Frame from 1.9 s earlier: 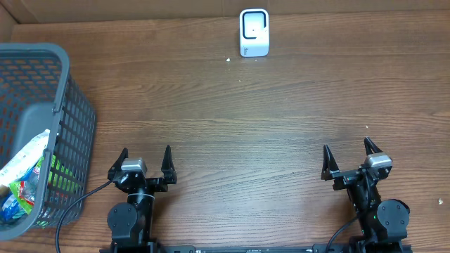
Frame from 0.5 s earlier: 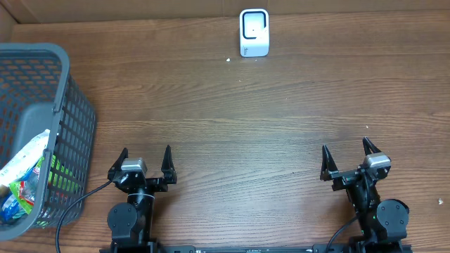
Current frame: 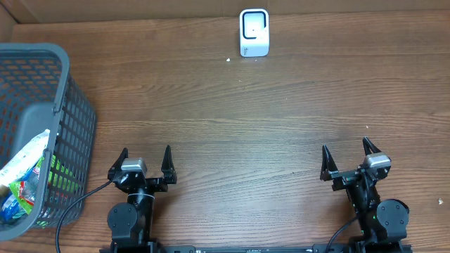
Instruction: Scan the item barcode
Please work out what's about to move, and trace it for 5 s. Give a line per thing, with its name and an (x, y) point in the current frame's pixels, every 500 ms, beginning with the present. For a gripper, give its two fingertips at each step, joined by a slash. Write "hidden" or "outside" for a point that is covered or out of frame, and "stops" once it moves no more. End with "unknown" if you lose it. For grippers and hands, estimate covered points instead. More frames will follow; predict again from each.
left gripper: (125, 148)/(169, 145) (124, 147)/(167, 144) (117, 143)/(165, 140) (85, 119)/(153, 116) (31, 90)/(119, 87) (12, 113)/(60, 114) (0, 134)/(22, 135) (0, 151)/(20, 147) (6, 169)/(32, 160) (13, 183)/(38, 174) (16, 188)/(38, 181)

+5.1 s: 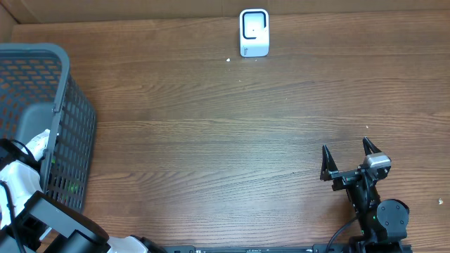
green snack bag: (42, 184) (42, 183) (42, 184) (44, 178) (45, 171) (46, 164) (47, 163) (48, 162) (42, 153) (29, 134) (19, 106)
left gripper: (17, 188)/(38, 181) (15, 167)/(39, 156) (20, 184)/(35, 179) (15, 173)/(34, 168) (11, 162)/(32, 157) (7, 151)/(31, 146) (15, 159)/(33, 155) (22, 167)/(34, 164) (23, 159)/(33, 157) (16, 139)/(24, 139) (8, 117)/(10, 117)

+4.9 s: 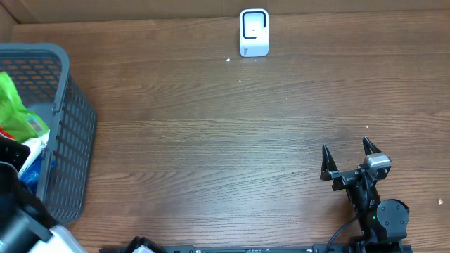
green snack bag: (10, 109) (56, 93) (165, 103) (194, 118) (217, 130) stops
left gripper: (0, 121)/(0, 121) (39, 103)/(51, 101) (159, 94)/(160, 103) (190, 103)/(190, 117) (209, 98)/(208, 119) (159, 53)/(162, 79) (39, 63)/(53, 84) (17, 122)/(36, 131) (12, 162)/(34, 164) (14, 177)/(37, 180) (18, 177)/(37, 181)

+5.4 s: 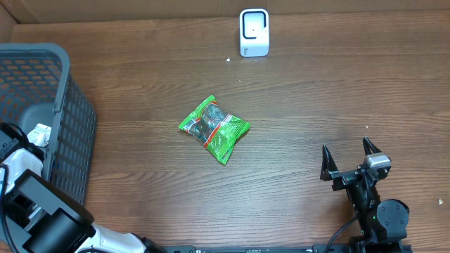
blue snack packet: hidden (30, 163) (16, 123) (116, 95) (221, 84) (257, 102) (267, 121) (269, 126) stops
left gripper: (22, 172)/(37, 177) (29, 152)/(37, 157) (19, 111)/(28, 118) (121, 89)/(126, 97) (227, 82)/(226, 91) (265, 103)/(260, 110) (276, 108)/(268, 119) (250, 74)/(242, 96) (118, 50)/(123, 75) (20, 96)/(25, 105) (3, 123)/(18, 124)

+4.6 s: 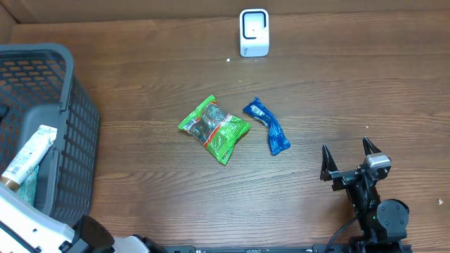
white tube with gold cap: (29, 158) (29, 158) (29, 158) (29, 158) (30, 154) (30, 153) (31, 153) (31, 153) (34, 152) (40, 146) (46, 140)
left gripper: (0, 105)/(6, 111) (4, 127)/(21, 127) (7, 143)/(32, 141) (13, 150)/(37, 153) (21, 143)/(47, 152) (22, 138)/(48, 145) (22, 134)/(49, 138) (18, 139)/(42, 145) (25, 143)/(48, 150) (32, 139)/(50, 144) (39, 135)/(53, 137)

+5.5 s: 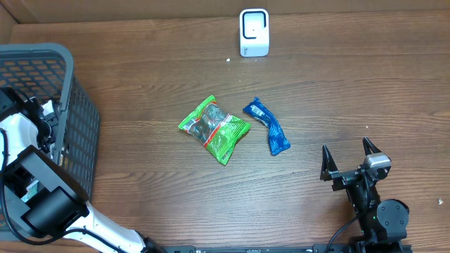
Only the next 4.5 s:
green snack bag: (214, 129) (214, 129) (214, 129) (214, 129) (216, 130) (219, 130) (223, 131) (232, 133) stops
white tube with gold cap: (52, 134) (31, 117) (20, 89) (93, 59) (155, 91) (169, 108) (184, 124) (190, 124) stops
left gripper: (46, 131)/(56, 131) (21, 111)/(33, 108) (12, 87)/(24, 82) (82, 67)/(102, 65) (147, 89)/(165, 89) (162, 106)/(181, 107) (177, 124)/(196, 124) (180, 120)/(202, 121) (177, 102)/(205, 104) (150, 67)/(186, 68)

